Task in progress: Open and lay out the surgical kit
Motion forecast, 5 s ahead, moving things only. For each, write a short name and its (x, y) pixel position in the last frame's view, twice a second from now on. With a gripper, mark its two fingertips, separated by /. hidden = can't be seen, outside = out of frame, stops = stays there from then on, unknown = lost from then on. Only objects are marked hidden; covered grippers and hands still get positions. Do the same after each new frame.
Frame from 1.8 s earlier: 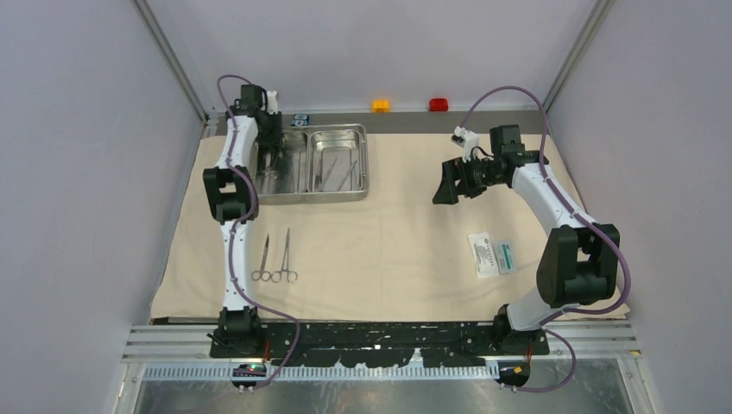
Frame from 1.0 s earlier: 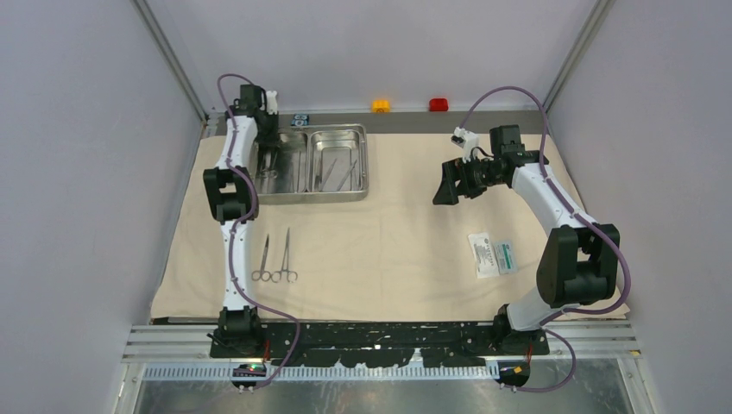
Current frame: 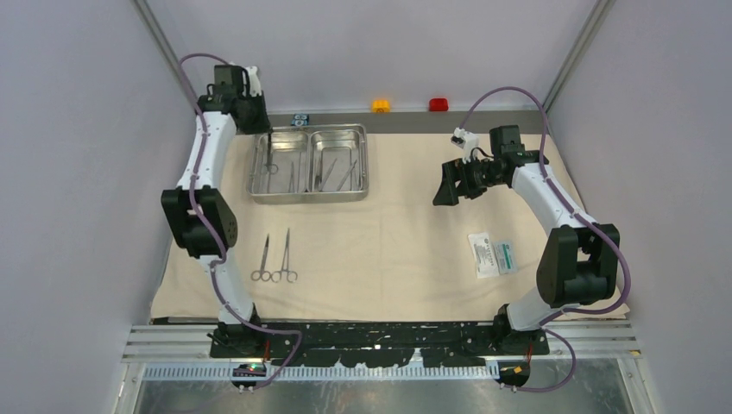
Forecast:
dark surgical scissors: (269, 154) (303, 235) (312, 250) (312, 255) stops
robot's left gripper: (272, 130)/(273, 130) (306, 212)/(307, 211) (315, 228)/(316, 228) (312, 235)/(313, 235) (311, 235)/(312, 235) (310, 237)/(311, 237) (309, 238)/(311, 237) (307, 237)/(315, 236) (303, 191)/(316, 191) (278, 150)/(291, 149) (287, 167)/(298, 166)

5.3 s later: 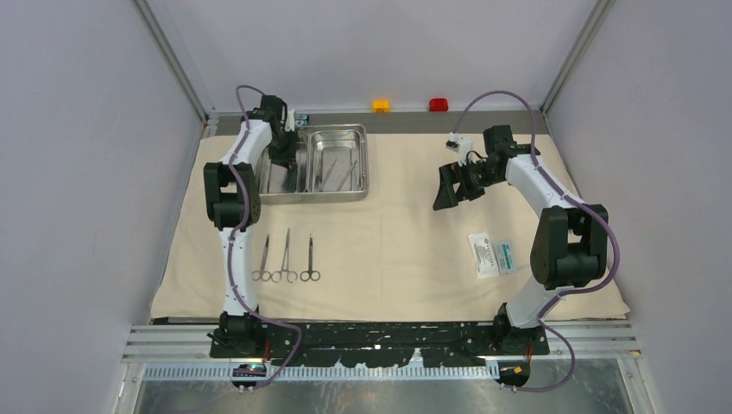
silver ring-handled forceps: (291, 174) (287, 171) (283, 168) (282, 166) (282, 166) (282, 166) (282, 166) (279, 146) (295, 183) (319, 229) (333, 251)
robot's left gripper: (290, 168)/(297, 168) (293, 163)/(294, 163) (291, 150)/(292, 150) (290, 143)/(292, 143) (288, 144)/(296, 144) (288, 145)/(292, 145) (290, 144)/(291, 144) (283, 124)/(284, 124) (290, 150)/(291, 149) (327, 206)/(328, 206) (335, 228)/(336, 227)

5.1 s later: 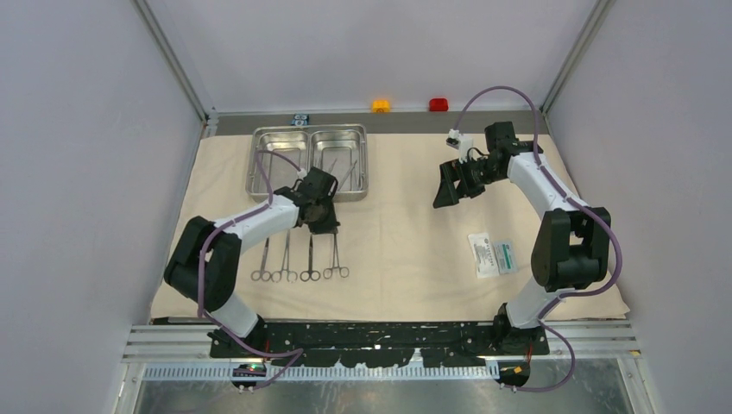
robot's left gripper: (334, 230)/(335, 230) (334, 232)/(335, 232) (332, 234)/(333, 234) (331, 233)/(337, 232) (325, 226)/(344, 223) (324, 172)/(346, 174) (324, 154)/(343, 158) (320, 155)/(330, 157) (318, 161)/(327, 163) stops
robot's right gripper: (434, 205)/(451, 197) (434, 205)/(451, 197) (434, 205)/(451, 197) (434, 205)/(451, 197) (434, 204)/(451, 197) (443, 180)/(467, 171) (447, 171)/(473, 164) (446, 178)/(471, 170) (443, 180)/(468, 173) stops

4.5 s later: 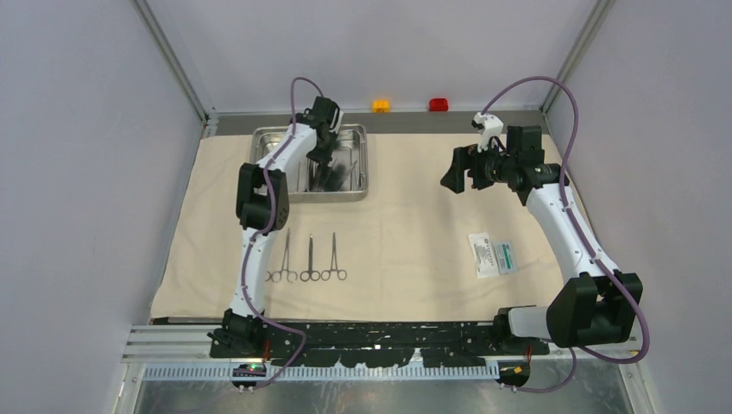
steel tweezers: (320, 170) (325, 163) (331, 156) (352, 197) (368, 233) (374, 249) (372, 252) stops
robot's left gripper: (319, 162)/(325, 163) (322, 158)/(323, 159) (330, 137)/(331, 137) (355, 168)/(356, 168) (383, 226)/(383, 225) (374, 228)/(374, 228) (371, 231)/(372, 231) (371, 232)/(371, 232) (371, 236)/(371, 236) stops

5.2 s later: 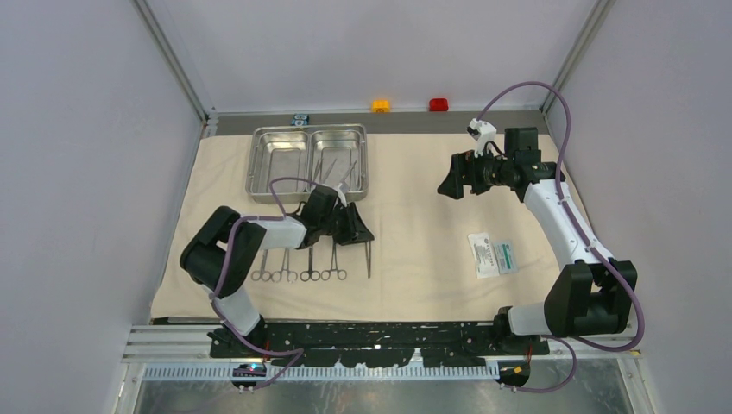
robot's left gripper: (366, 238)/(372, 236) (362, 236)/(371, 233) (356, 229)/(374, 225) (340, 154)/(360, 156) (317, 155)/(329, 158) (315, 160)/(324, 163) (318, 162)/(323, 164) (323, 162)/(324, 162) (325, 146)/(326, 147) (322, 155)/(328, 158) (320, 160)/(326, 163)

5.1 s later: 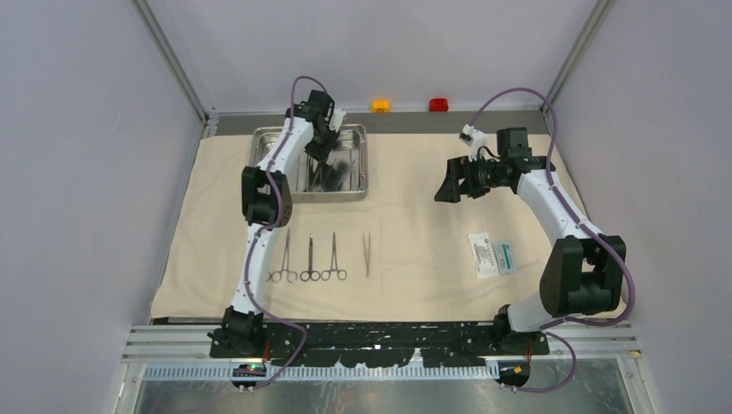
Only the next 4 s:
robot's left gripper: (320, 161)/(325, 163) (322, 162)/(325, 162) (324, 161)/(325, 161) (325, 146)/(326, 146) (318, 151)/(325, 153) (320, 165)/(328, 167) (319, 166)/(327, 169) (319, 166)/(323, 167) (323, 163)/(323, 164)

